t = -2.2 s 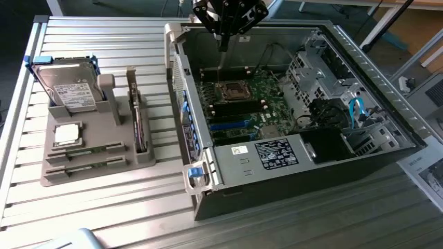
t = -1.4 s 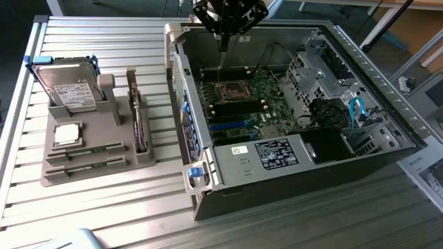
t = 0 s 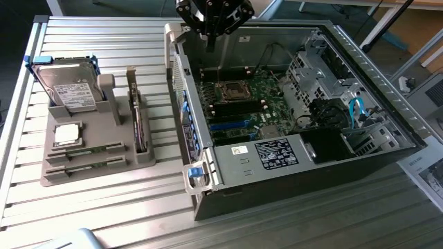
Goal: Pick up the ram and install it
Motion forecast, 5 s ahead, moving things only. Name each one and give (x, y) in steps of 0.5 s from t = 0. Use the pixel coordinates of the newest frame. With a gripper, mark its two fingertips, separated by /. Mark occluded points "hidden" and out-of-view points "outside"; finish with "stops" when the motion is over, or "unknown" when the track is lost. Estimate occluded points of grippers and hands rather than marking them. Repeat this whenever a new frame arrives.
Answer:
gripper: (196, 76)/(196, 76) (190, 75)/(190, 75) (186, 75)/(186, 75) (180, 75)/(180, 75) (174, 75)/(174, 75) (168, 75)/(168, 75) (163, 74)/(163, 74) (157, 74)/(157, 74) (149, 74)/(149, 74) (137, 74)/(137, 74) (129, 73)/(129, 73)

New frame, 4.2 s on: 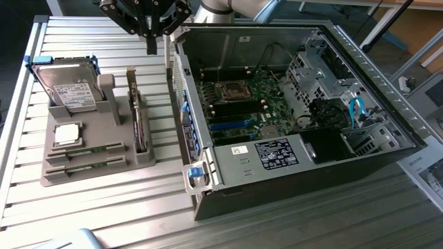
gripper: (143, 74)/(143, 74) (134, 73)/(134, 73) (126, 73)/(126, 73) (116, 73)/(116, 73) (103, 72)/(103, 72) (96, 72)/(96, 72) (95, 72)/(95, 72) stops

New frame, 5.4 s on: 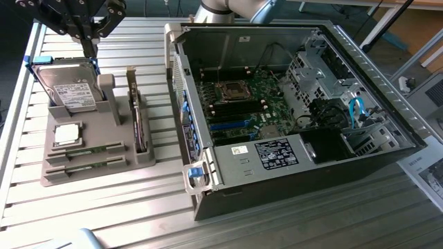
gripper: (89, 72)/(89, 72) (85, 72)/(85, 72) (79, 72)/(79, 72) (78, 72)/(78, 72) (77, 73)/(77, 73) (75, 76)/(75, 75) (73, 79)/(73, 79) (69, 84)/(69, 84) (67, 87)/(67, 87) stops

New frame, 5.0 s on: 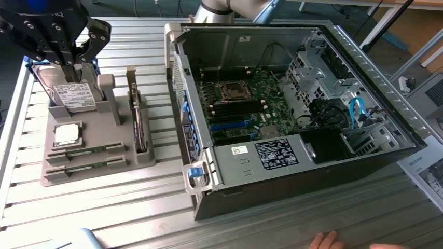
gripper: (65, 90)/(65, 90) (65, 90)/(65, 90) (65, 90)/(65, 90) (64, 90)/(64, 90) (63, 90)/(63, 90) (62, 90)/(61, 90) (60, 91)/(59, 91) stops

